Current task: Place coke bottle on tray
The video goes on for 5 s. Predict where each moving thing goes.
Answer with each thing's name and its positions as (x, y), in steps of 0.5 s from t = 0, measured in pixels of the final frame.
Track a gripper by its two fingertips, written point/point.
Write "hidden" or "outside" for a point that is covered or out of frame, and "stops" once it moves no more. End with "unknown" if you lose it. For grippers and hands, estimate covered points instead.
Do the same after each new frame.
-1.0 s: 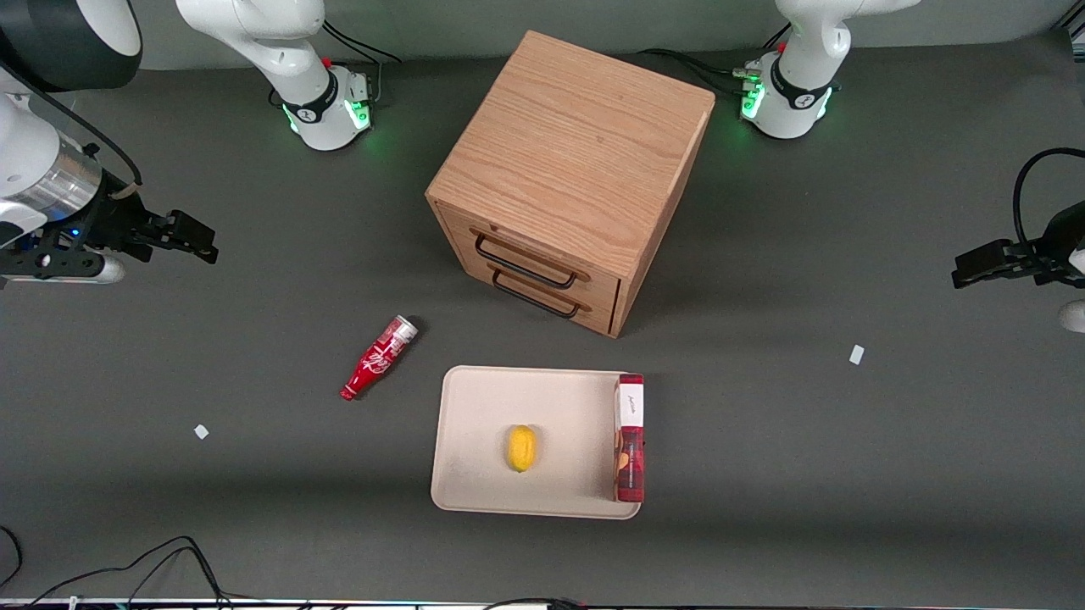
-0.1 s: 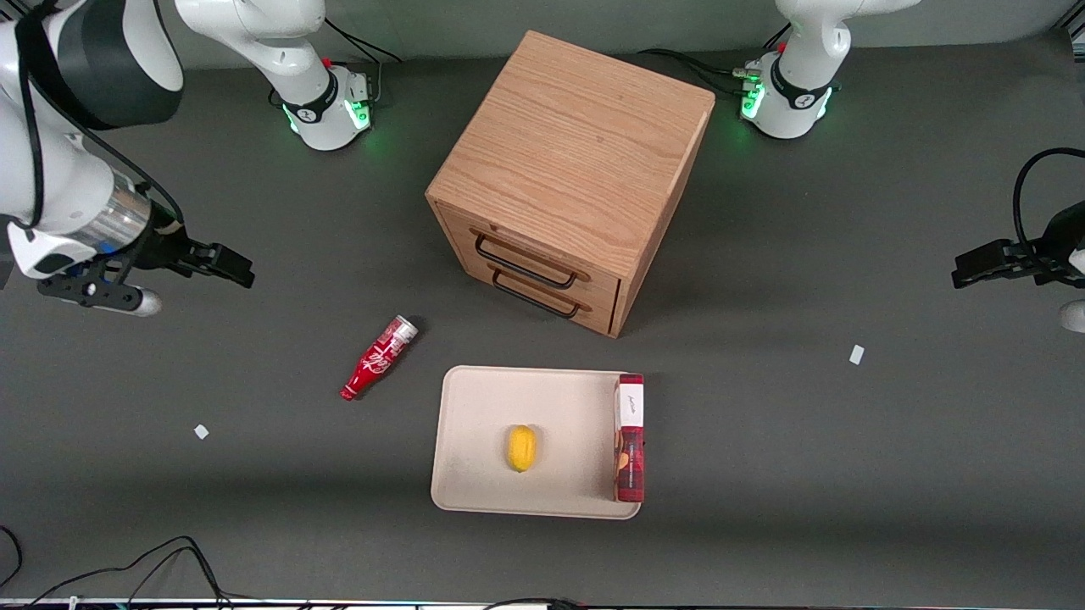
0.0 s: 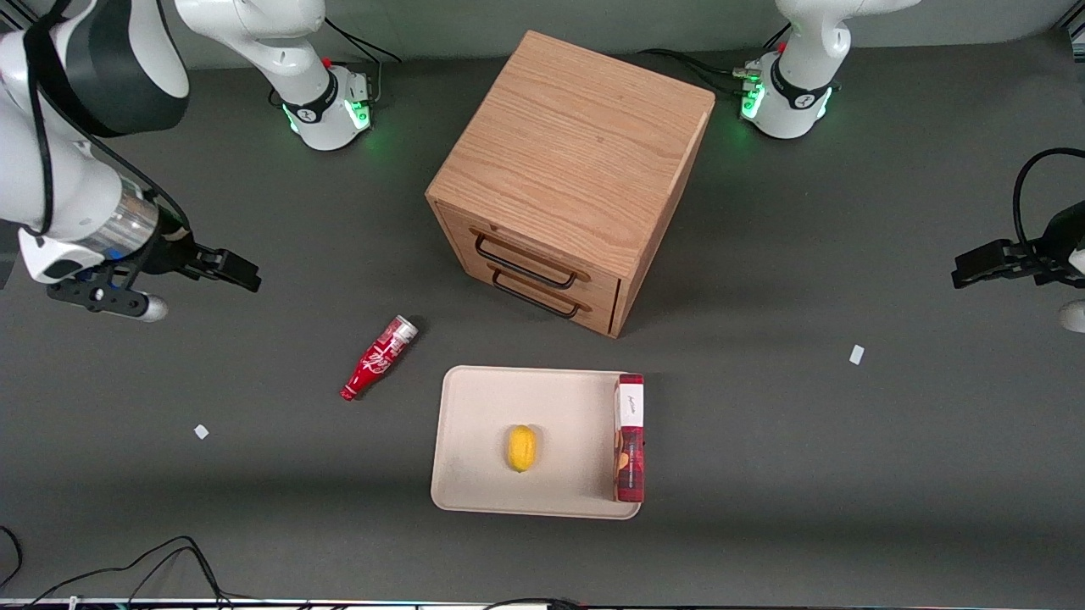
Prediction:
red coke bottle: (380, 356) (380, 356) (380, 356) (380, 356) (380, 356) (380, 357) (376, 365) (358, 378) (349, 389) (405, 417) (465, 441)
gripper: (202, 275)/(256, 286) (269, 295)/(314, 315) (335, 319)/(372, 343) (362, 327)/(397, 351) (369, 336)/(403, 359) (372, 343)/(398, 360) (374, 355)/(393, 368) (355, 364)/(377, 377) (322, 371)/(352, 380) (408, 410)/(440, 410) (462, 435)/(490, 432)

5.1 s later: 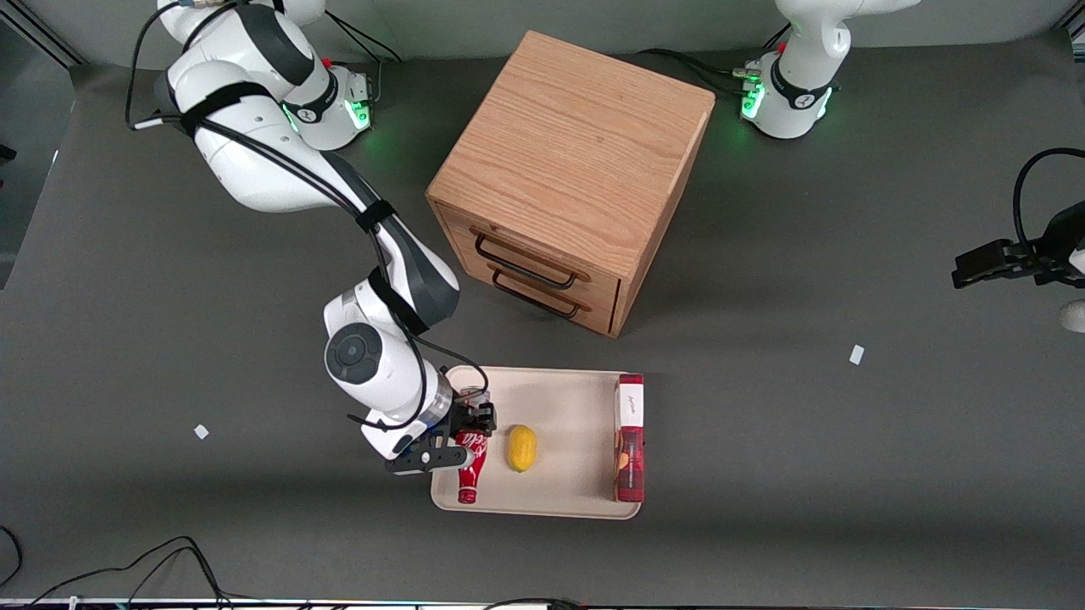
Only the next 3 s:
red coke bottle: (473, 444) (466, 447) (465, 449) (476, 448) (490, 447) stops
gripper: (461, 435)/(489, 432) (460, 436)/(485, 434) (439, 445)/(481, 442) (401, 453)/(449, 451) (279, 411)/(334, 410) (183, 323)/(243, 323) (127, 270)/(189, 275)

